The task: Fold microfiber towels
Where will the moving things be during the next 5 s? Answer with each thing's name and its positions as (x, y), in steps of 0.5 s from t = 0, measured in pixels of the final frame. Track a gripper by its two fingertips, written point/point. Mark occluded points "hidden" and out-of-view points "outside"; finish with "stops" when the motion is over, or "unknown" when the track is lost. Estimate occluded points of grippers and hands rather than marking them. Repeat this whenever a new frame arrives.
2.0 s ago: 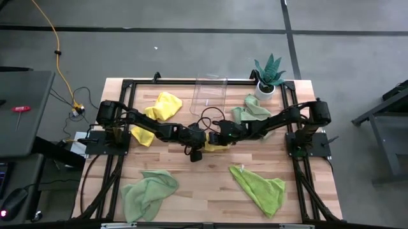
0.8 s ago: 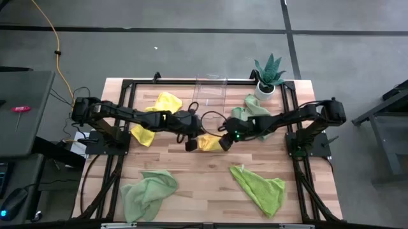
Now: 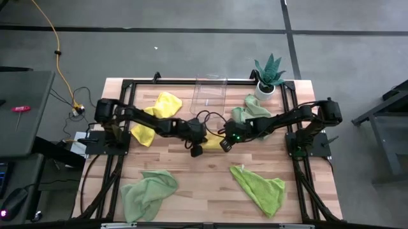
folded yellow towel: (212, 141) (212, 141) (212, 141) (212, 141) (212, 141) (212, 141) (213, 140) (213, 140) (212, 132) (210, 106) (209, 88)
robot's left gripper: (207, 141)/(207, 141) (202, 134)/(202, 134) (198, 135)/(198, 135) (197, 131)/(197, 131) (196, 132)/(196, 132) (196, 133)/(196, 133) (196, 131)/(196, 131) (196, 131)/(196, 131) (191, 120)/(191, 120) (185, 111)/(185, 111) (185, 109)/(185, 109)
robot's right gripper: (225, 139)/(225, 139) (236, 139)/(237, 139) (231, 143)/(236, 143) (226, 141)/(231, 142) (221, 144)/(226, 145) (221, 143)/(226, 143) (221, 143)/(227, 143) (225, 142)/(225, 142) (225, 139)/(225, 139) (216, 100)/(216, 100) (212, 89)/(212, 89)

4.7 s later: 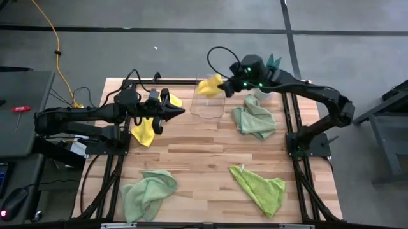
folded yellow towel: (210, 87) (208, 89) (205, 90) (205, 90) (199, 87) (191, 82) (186, 78) (182, 76) (187, 83) (195, 85) (200, 86)
robot's right gripper: (218, 87)/(218, 87) (211, 87)/(211, 87) (204, 85)/(204, 85) (206, 89)/(206, 89) (204, 81)/(204, 81) (196, 77)/(196, 77) (195, 85)/(195, 85) (189, 74)/(189, 74) (189, 83)/(189, 83) (203, 86)/(203, 86) (213, 88)/(213, 88)

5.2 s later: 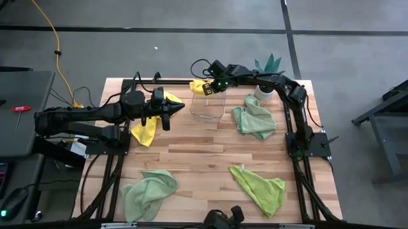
folded yellow towel: (201, 87) (207, 89) (209, 90) (212, 91) stops
pale green towel: (147, 194) (147, 194) (147, 194) (147, 194) (147, 194) (147, 194) (147, 194) (147, 194) (147, 194) (147, 194) (156, 183)
robot's left gripper: (185, 105)/(185, 105) (185, 106)/(185, 106) (185, 107)/(185, 107) (185, 107)/(185, 107) (185, 107)/(185, 107) (185, 108)/(185, 108) (185, 115)/(186, 119) (152, 166)/(150, 173) (146, 168)/(145, 174) (144, 170)/(143, 174) (150, 173)/(150, 174)
robot's right gripper: (214, 91)/(214, 91) (218, 91)/(218, 91) (221, 91)/(222, 91) (218, 88)/(225, 88) (230, 88)/(236, 84) (235, 118)/(239, 115) stops

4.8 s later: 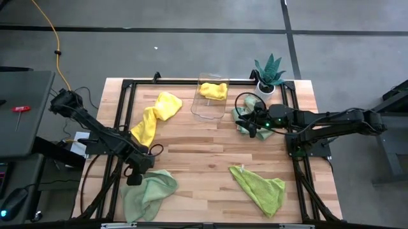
pale green towel: (147, 194) (169, 167) (182, 151) (183, 151) (185, 151) (188, 151) (191, 149) (193, 148) (193, 147) (194, 146) (199, 140)
robot's left gripper: (144, 174)/(144, 174) (174, 151)/(174, 151) (187, 138)/(187, 138) (194, 144)/(194, 144) (202, 136)/(202, 136) (206, 135)/(206, 135) (203, 131)/(203, 131) (203, 127)/(203, 127) (204, 125)/(204, 125) (206, 122)/(206, 122) (208, 110)/(208, 110)
robot's right gripper: (236, 122)/(238, 118) (235, 120)/(237, 117) (232, 127)/(234, 124) (212, 148)/(214, 141) (202, 151)/(205, 145) (203, 145)/(208, 141) (214, 141)/(214, 141) (217, 145)/(217, 145) (215, 150)/(216, 146) (213, 145)/(214, 137) (218, 151)/(220, 144)

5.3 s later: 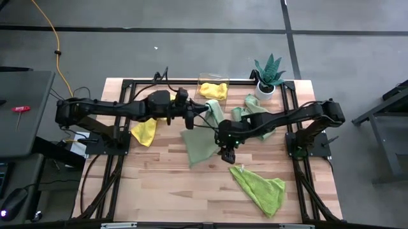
pale green towel: (204, 135) (205, 137) (204, 136) (205, 138) (205, 141) (205, 141) (209, 137) (218, 129) (220, 127) (214, 134) (207, 140)
robot's left gripper: (209, 108)/(209, 108) (209, 110)/(209, 110) (209, 104)/(209, 104) (215, 121)/(215, 121) (220, 145)/(220, 145) (225, 125)/(225, 125) (228, 108)/(228, 108) (228, 92)/(228, 92) (227, 104)/(227, 104) (203, 117)/(203, 117) (202, 118)/(202, 118)
robot's right gripper: (218, 155)/(219, 148) (214, 154)/(215, 147) (216, 157)/(216, 150) (218, 161)/(217, 154) (225, 165)/(223, 158) (226, 170)/(224, 163) (232, 174)/(231, 168) (238, 179)/(237, 173) (245, 166)/(243, 159) (238, 146)/(239, 140) (226, 149)/(227, 142)

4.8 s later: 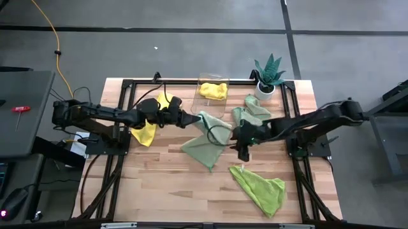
pale green towel: (207, 140) (208, 140) (208, 141) (208, 141) (208, 143) (214, 137) (212, 127) (202, 118) (192, 112) stops
robot's left gripper: (201, 118)/(201, 118) (202, 119)/(202, 119) (202, 119)/(202, 119) (202, 120)/(202, 120) (201, 122)/(201, 122) (190, 126)/(190, 126) (168, 121)/(168, 121) (156, 102)/(156, 102) (145, 86)/(145, 86) (146, 90)/(146, 90) (149, 85)/(149, 85)
robot's right gripper: (229, 147)/(230, 140) (225, 151)/(226, 144) (224, 149)/(226, 142) (228, 145)/(228, 145) (236, 140)/(236, 140) (242, 116)/(242, 116) (247, 101)/(247, 101) (245, 94)/(245, 94) (236, 99)/(236, 99) (242, 97)/(242, 97) (248, 90)/(248, 90)

